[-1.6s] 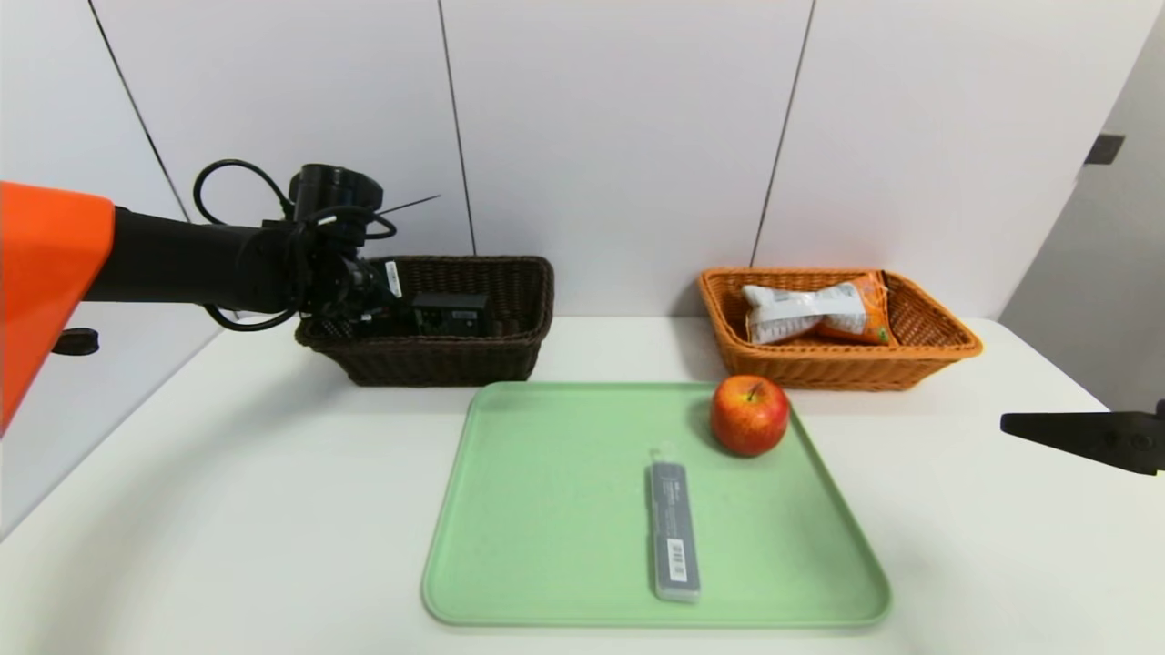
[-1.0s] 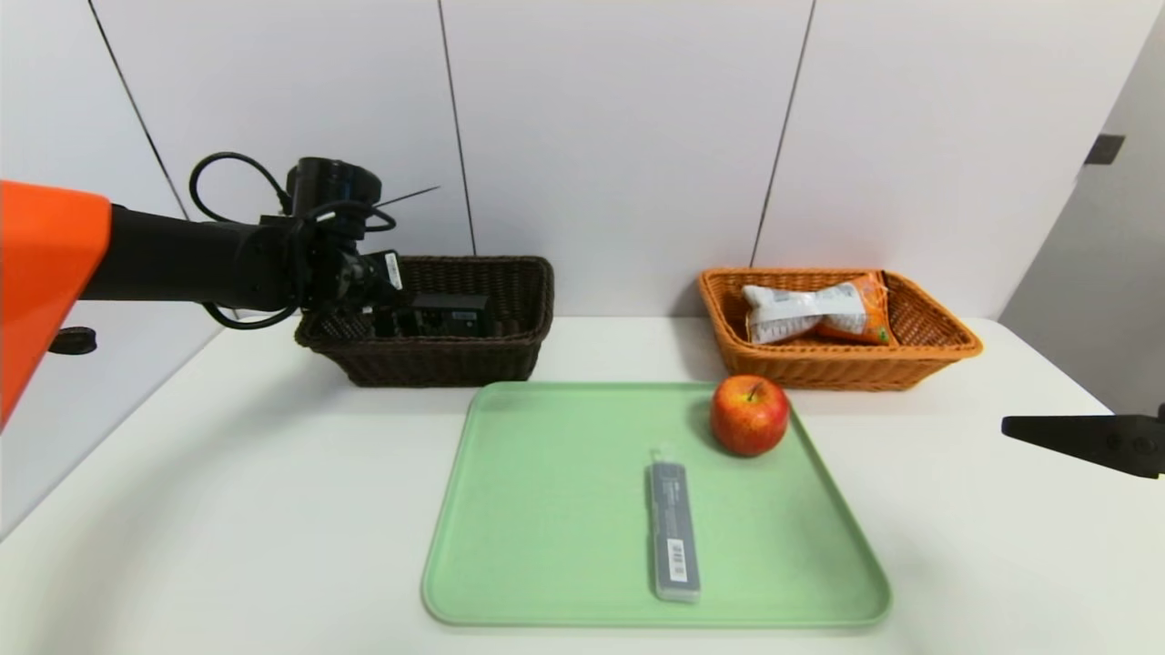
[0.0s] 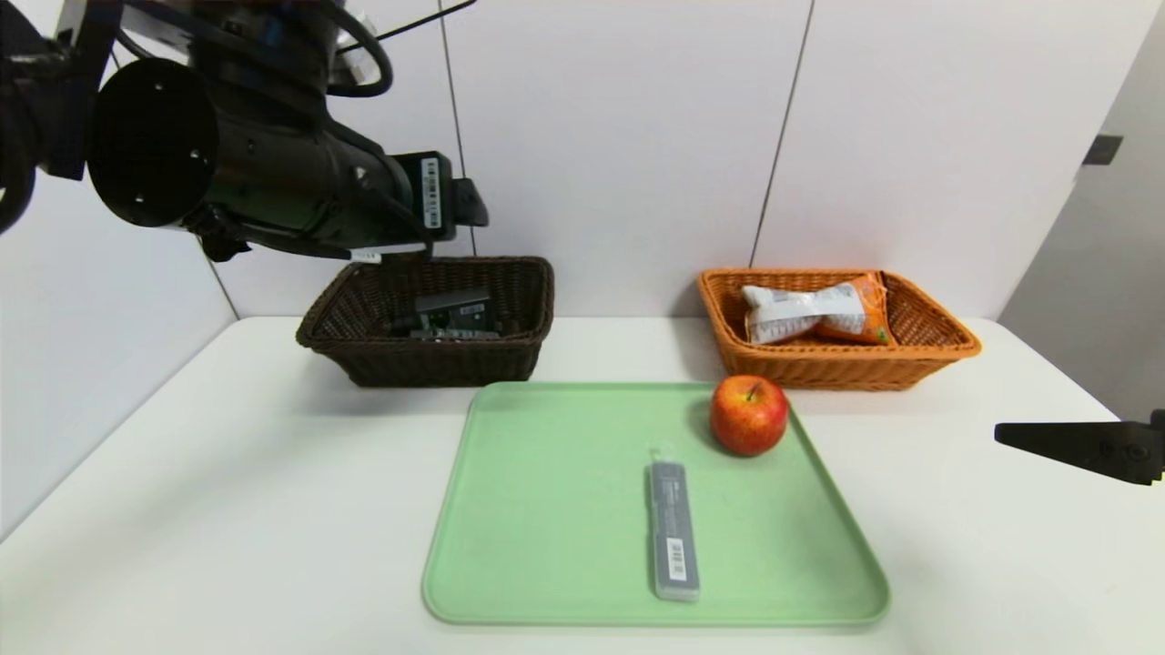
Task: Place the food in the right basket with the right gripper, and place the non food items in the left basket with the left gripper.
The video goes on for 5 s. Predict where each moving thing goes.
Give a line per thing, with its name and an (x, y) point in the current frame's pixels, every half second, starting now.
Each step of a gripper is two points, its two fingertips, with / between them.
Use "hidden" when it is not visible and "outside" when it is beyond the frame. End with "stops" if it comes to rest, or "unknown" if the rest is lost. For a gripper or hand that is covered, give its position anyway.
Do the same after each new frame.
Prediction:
grey flat plastic case: (673, 528) (673, 528) (673, 528) (673, 528) (673, 528) (673, 528) (673, 528) (671, 526) (666, 505) (622, 417) (488, 285)
robot's left gripper: (380, 228)/(486, 218) (519, 313)/(632, 322) (602, 406)/(712, 415) (610, 470)/(717, 485) (617, 491)/(721, 507) (619, 504)/(721, 522) (622, 506)/(719, 524) (654, 515)/(688, 521) (657, 511)/(687, 517) (638, 399)/(672, 401) (453, 238)/(482, 232)
robot's right gripper: (1006, 437)/(1104, 448) (1004, 440)/(1103, 451) (999, 468)/(1099, 479) (983, 461)/(1080, 472) (981, 470)/(1078, 481) (980, 472)/(1077, 482) (979, 475)/(1076, 484) (980, 475)/(1077, 484) (980, 475)/(1077, 484) (980, 461)/(1077, 472) (973, 452)/(1070, 464)

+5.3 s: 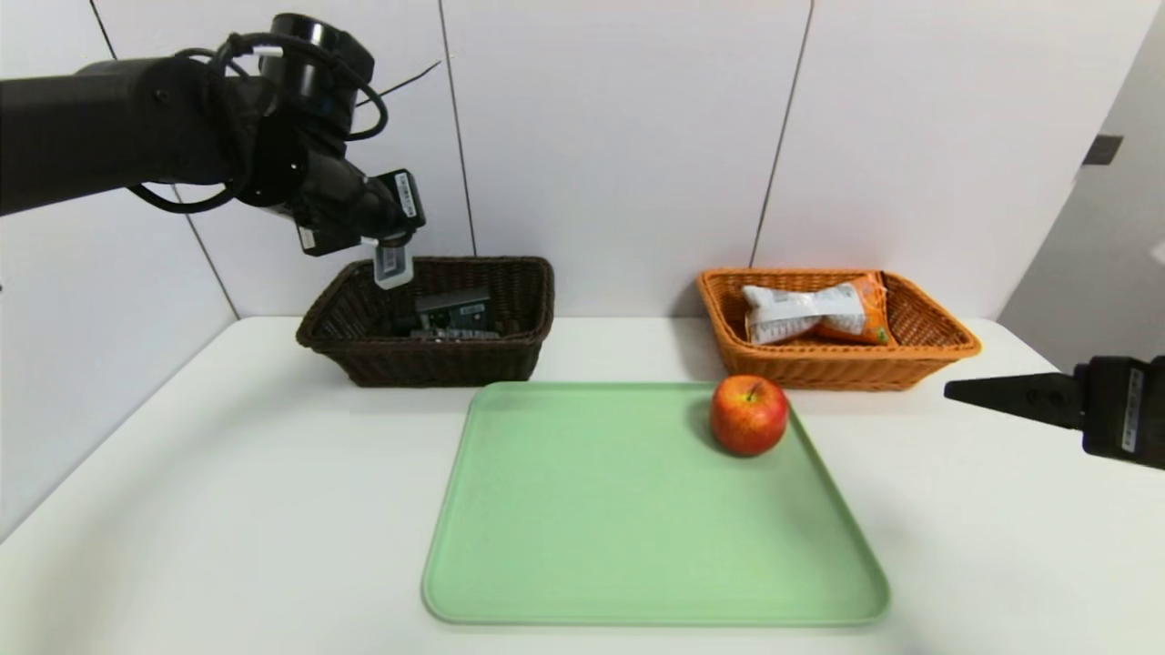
grey flat plastic case: (395, 253) (383, 284) (380, 304) (382, 318) (382, 327) stops
red apple: (748, 415) (748, 415) (748, 415) (748, 415) (748, 415) (748, 415) (748, 415) (744, 412) (732, 392) (721, 346) (769, 330)
robot's left gripper: (382, 237)/(407, 229) (367, 267)/(389, 262) (373, 287)/(394, 282) (363, 289)/(408, 278) (334, 246)/(402, 229) (295, 280)/(385, 261) (267, 330)/(368, 312) (250, 343)/(355, 324) (233, 361)/(341, 343) (201, 382)/(314, 363) (194, 379)/(308, 359)
robot's right gripper: (951, 391)/(1046, 412) (830, 329)/(916, 346) (768, 353)/(851, 363) (748, 366)/(831, 376) (726, 389)/(812, 395) (717, 406)/(803, 408) (706, 409)/(790, 413) (713, 410)/(773, 413) (700, 390)/(761, 396) (685, 300)/(744, 315) (791, 205)/(845, 226)

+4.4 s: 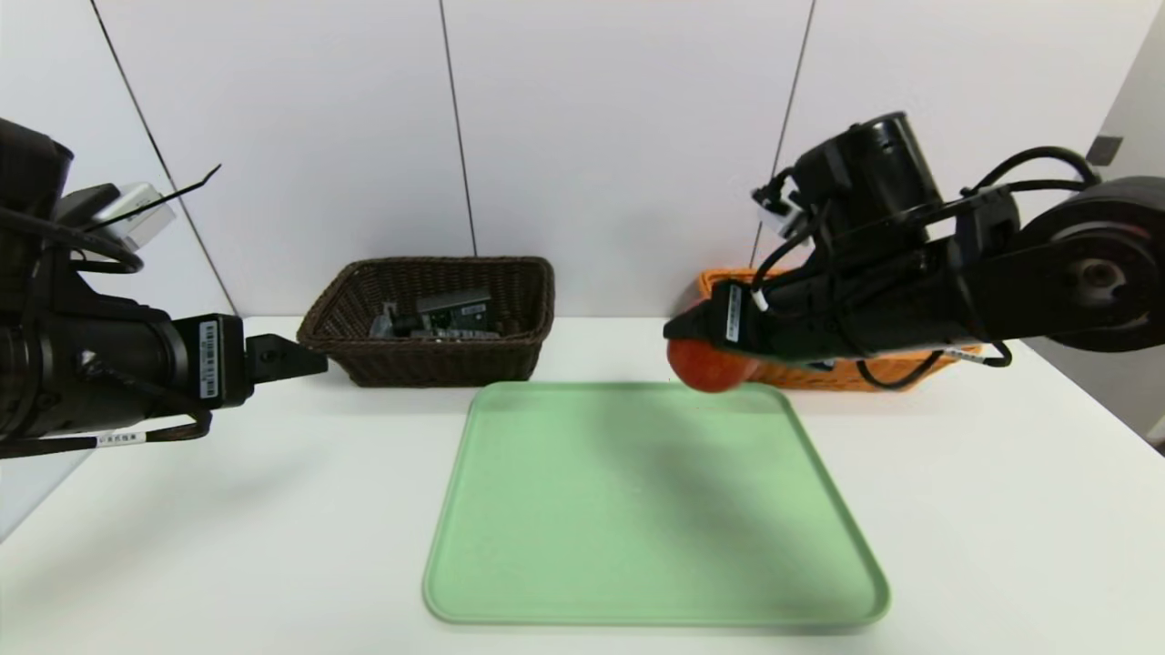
red apple: (712, 349) (760, 333) (808, 317) (846, 307) (839, 323) (832, 334) stops
robot's left gripper: (205, 381)/(318, 362) (194, 379)/(308, 360) (196, 380)/(309, 361) (196, 382)/(310, 363) (195, 384)/(309, 365) (189, 381)/(304, 361) (98, 306)/(224, 286) outside outside outside outside
robot's right gripper: (680, 332)/(739, 345) (769, 199)/(823, 221) (822, 260)/(875, 278) (824, 289)/(876, 306) (819, 294)/(874, 311) (817, 284)/(882, 304) (867, 249)/(951, 265) (1013, 287)/(1129, 294) outside outside outside

